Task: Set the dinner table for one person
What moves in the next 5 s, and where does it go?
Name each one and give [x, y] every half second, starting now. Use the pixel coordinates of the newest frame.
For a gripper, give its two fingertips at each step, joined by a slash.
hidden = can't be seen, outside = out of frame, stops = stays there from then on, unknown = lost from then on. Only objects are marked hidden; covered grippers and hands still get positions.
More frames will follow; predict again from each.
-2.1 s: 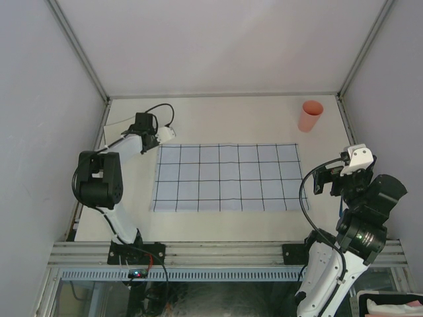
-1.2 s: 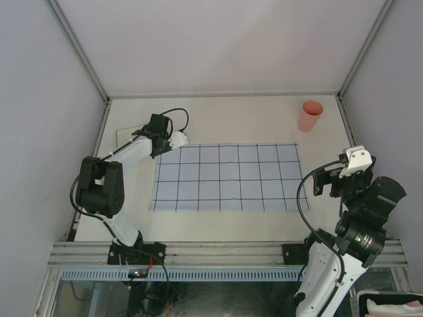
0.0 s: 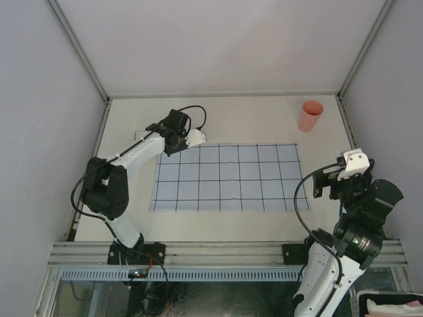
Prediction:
square cream plate: [157, 151] [169, 152] [179, 152] [188, 152] [198, 154] [208, 156] [214, 159] [219, 162] [223, 166] [224, 167] [226, 169]
robot's left gripper: [170, 147]/[170, 148] [179, 151]/[179, 152] [192, 156]/[192, 157] [204, 154]/[204, 155] [214, 156]/[214, 157] [222, 163]/[222, 164] [227, 168]/[227, 169] [231, 167]/[231, 168] [235, 172]/[235, 173] [235, 174]/[235, 175] [236, 176]/[236, 177]

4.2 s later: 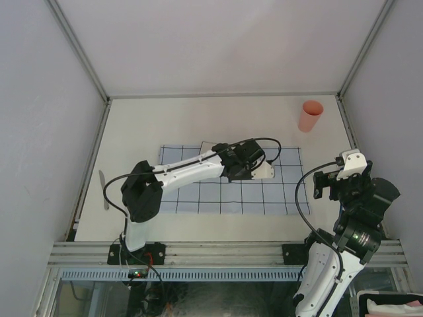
robot's left gripper: [235, 172]/[235, 173] [236, 175]/[236, 176] [237, 178]/[237, 179] [239, 195]/[239, 196] [239, 204]/[239, 204] [210, 160]/[216, 176] [192, 158]/[203, 169] [194, 166]/[205, 172] [196, 169]/[205, 172] [202, 170]/[211, 172] [204, 170]/[205, 171]
robot's right gripper: [316, 175]/[346, 169] [315, 175]/[346, 169] [315, 175]/[345, 169] [316, 175]/[346, 168] [316, 175]/[346, 168] [311, 171]/[338, 166] [272, 170]/[289, 161] [246, 165]/[260, 160] [240, 167]/[253, 162] [239, 170]/[253, 164] [244, 168]/[253, 165]

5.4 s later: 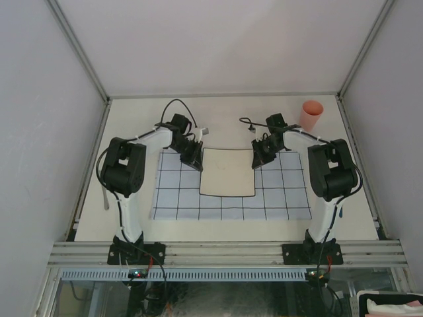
square cream plate: [227, 172] [227, 172] [227, 172] [227, 172] [227, 172] [227, 172] [226, 173] [224, 173] [223, 173] [221, 171] [214, 173]
blue checked placemat: [231, 184] [231, 184] [231, 184] [231, 184] [231, 184] [231, 184] [230, 185] [228, 186] [227, 186] [226, 186] [222, 189]
robot's left gripper: [203, 170]/[203, 170] [202, 170]/[202, 170] [203, 170]/[207, 172] [204, 171]/[207, 172] [204, 171]/[206, 172] [204, 171]/[206, 171] [203, 172]/[205, 172] [198, 175]/[200, 175] [198, 175]/[199, 175] [198, 171]/[199, 171] [222, 158]/[222, 158]
robot's right gripper: [252, 168]/[253, 167] [253, 167]/[253, 167] [242, 174]/[253, 168] [241, 170]/[251, 168] [243, 169]/[249, 169] [247, 169]/[249, 168] [247, 168]/[249, 168] [243, 166]/[245, 165] [242, 165]/[244, 164] [243, 161]/[245, 160] [230, 159]/[231, 158]

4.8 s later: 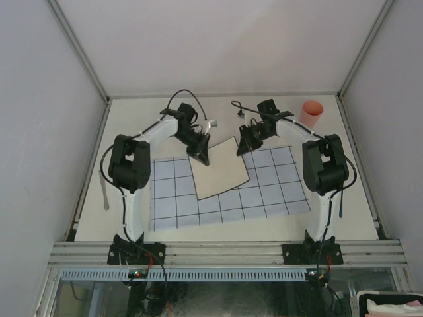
square cream plate: [218, 168] [208, 180] stops
blue checked placemat: [225, 186] [217, 193] stops
robot's left gripper: [209, 165]/[209, 165] [223, 158]/[223, 158] [201, 160]/[203, 161] [173, 163]/[182, 173] [157, 179]/[169, 195] [157, 187]/[166, 205] [161, 189]/[168, 206] [166, 185]/[173, 200] [169, 178]/[175, 191] [170, 173]/[177, 187] [170, 160]/[179, 177]
robot's right gripper: [237, 155]/[239, 154] [232, 168]/[232, 168] [235, 169]/[236, 168] [249, 179]/[257, 163] [256, 202]/[261, 180] [256, 194]/[258, 171] [262, 188]/[266, 163] [267, 187]/[273, 162] [270, 186]/[277, 160] [272, 186]/[280, 160] [260, 192]/[265, 167]

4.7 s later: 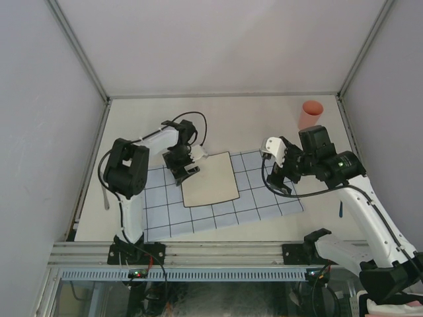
robot's left gripper: [171, 169]/[179, 184] [160, 158]/[172, 175] [127, 165]/[146, 179] [121, 172]/[142, 186] [118, 175]/[139, 189] [116, 177]/[137, 190] [125, 182]/[145, 195] [132, 185]/[150, 198] [123, 179]/[143, 192] [99, 177]/[124, 187] [90, 179]/[117, 187]
robot's right gripper: [271, 186]/[279, 160] [243, 203]/[243, 178] [218, 211]/[215, 189] [206, 209]/[203, 188] [197, 203]/[196, 183] [194, 195]/[196, 176] [202, 208]/[203, 188] [205, 216]/[204, 194] [202, 231]/[198, 209] [195, 236]/[189, 216] [191, 232]/[185, 212]

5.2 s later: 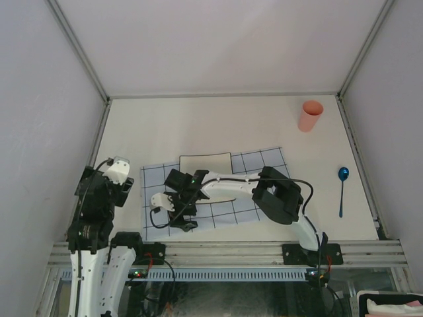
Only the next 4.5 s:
robot's left gripper: [88, 180]/[115, 187] [83, 180]/[111, 186] [81, 177]/[109, 184] [81, 178]/[109, 184] [81, 178]/[109, 184] [97, 175]/[122, 184] [107, 172]/[130, 184] [107, 171]/[131, 182] [109, 170]/[133, 181] [113, 169]/[136, 181]
robot's right gripper: [186, 229]/[182, 209] [181, 219]/[178, 201] [181, 217]/[179, 198] [183, 221]/[180, 201] [191, 223]/[189, 203] [231, 202]/[234, 180] [249, 212]/[253, 192] [249, 209]/[254, 191] [249, 208]/[254, 191] [253, 204]/[257, 183]

